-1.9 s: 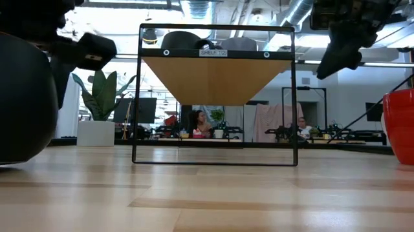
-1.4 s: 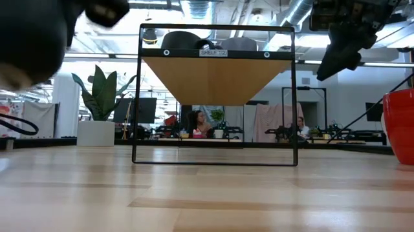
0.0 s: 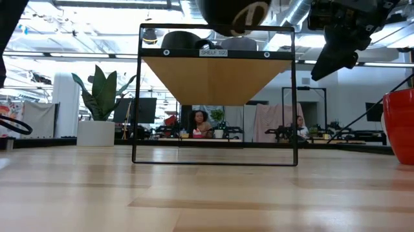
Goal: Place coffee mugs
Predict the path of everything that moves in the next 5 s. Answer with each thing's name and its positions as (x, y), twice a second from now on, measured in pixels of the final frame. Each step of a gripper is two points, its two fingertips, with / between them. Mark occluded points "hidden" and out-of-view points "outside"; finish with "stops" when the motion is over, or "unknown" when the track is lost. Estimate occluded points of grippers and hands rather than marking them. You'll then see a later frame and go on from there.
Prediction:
black mug: (234, 3) (231, 15) (241, 23) (242, 26) (242, 26) (246, 26) (249, 25) (251, 24) stops
robot's left gripper: (247, 1)/(247, 0) (246, 13)/(245, 13) (258, 22)/(257, 22) (257, 29)/(257, 29) (257, 30)/(256, 30) (260, 29)/(254, 32) (263, 28)/(254, 31) (265, 26)/(257, 30) (266, 23)/(258, 28) (265, 24)/(257, 29) (268, 21)/(260, 27)
robot's right gripper: (312, 75)/(313, 80) (312, 75)/(313, 79) (312, 75)/(312, 79) (311, 74)/(311, 78) (310, 74)/(310, 78) (310, 74)/(310, 78) (310, 74)/(310, 78) (310, 74)/(310, 78) (304, 66)/(303, 69) (304, 24)/(302, 30) (289, 24)/(288, 29)

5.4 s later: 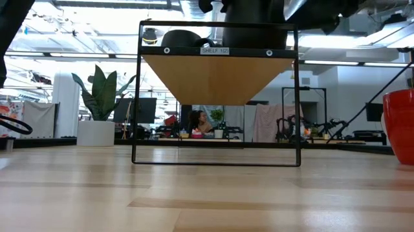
red mug with white handle: (411, 126) (411, 126) (411, 126) (411, 126) (411, 126) (411, 126) (411, 126) (411, 126) (412, 126) (406, 115) hidden
robot's left gripper: (269, 20)/(262, 26) (272, 4)/(265, 10) outside outside outside outside outside outside outside stops
robot's right gripper: (287, 26)/(286, 31) (284, 37)/(283, 41) (284, 36)/(283, 40) (284, 40)/(284, 44) (291, 32)/(290, 36) (296, 11)/(296, 18) (365, 59)/(373, 68) (405, 92)/(412, 92) (405, 114)/(409, 107) outside outside

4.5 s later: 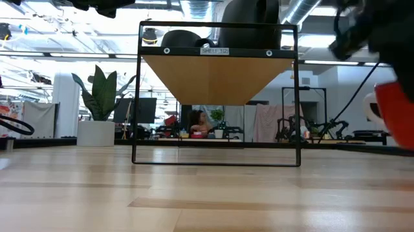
red mug with white handle: (406, 115) hidden hidden (194, 2) (189, 11) (185, 19) (188, 21) stops
robot's left gripper: outside outside outside outside outside (137, 0)/outside outside (152, 14)/(148, 12) (150, 21)/(150, 21) (160, 27)/(160, 27) (156, 28)/(156, 28)
robot's right gripper: outside outside outside outside outside outside/(196, 2) (198, 5)/(198, 8) (198, 7)/(198, 11) (197, 7)/(197, 10) (194, 5)/(194, 8) (192, 3)/(192, 8)

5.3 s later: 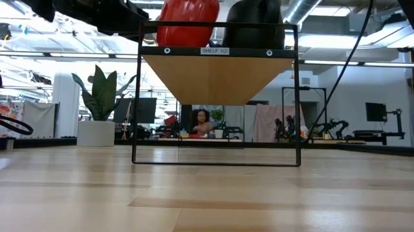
robot's left gripper: (156, 28)/(156, 28) (153, 37)/(153, 37) (159, 41)/(159, 41) (143, 30)/(143, 30) (124, 15)/(124, 15) (114, 2)/(114, 2) (109, 9)/(109, 9) (111, 39)/(111, 39) (101, 39)/(101, 39) (101, 42)/(101, 42) (101, 43)/(101, 43)
robot's right gripper: outside/(191, 9) (191, 3)/(193, 14) outside outside outside outside (309, 11)/(309, 12) (311, 23)/(311, 23) (315, 35)/(315, 35) (325, 60)/(325, 60) (331, 68)/(331, 68)

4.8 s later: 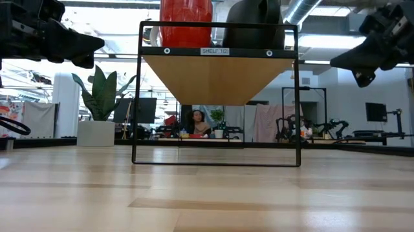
robot's left gripper: (101, 43)/(101, 43) (103, 52)/(103, 52) (102, 61)/(102, 61) (101, 64)/(101, 64) (103, 53)/(103, 53) (99, 64)/(99, 64) (99, 63)/(99, 63) (98, 58)/(98, 58) stops
robot's right gripper: (331, 63)/(331, 63) (329, 60)/(329, 60) (330, 59)/(329, 60) (330, 60)/(329, 60) (330, 60)/(329, 61) (330, 60)/(329, 61) (331, 55)/(330, 56) stops

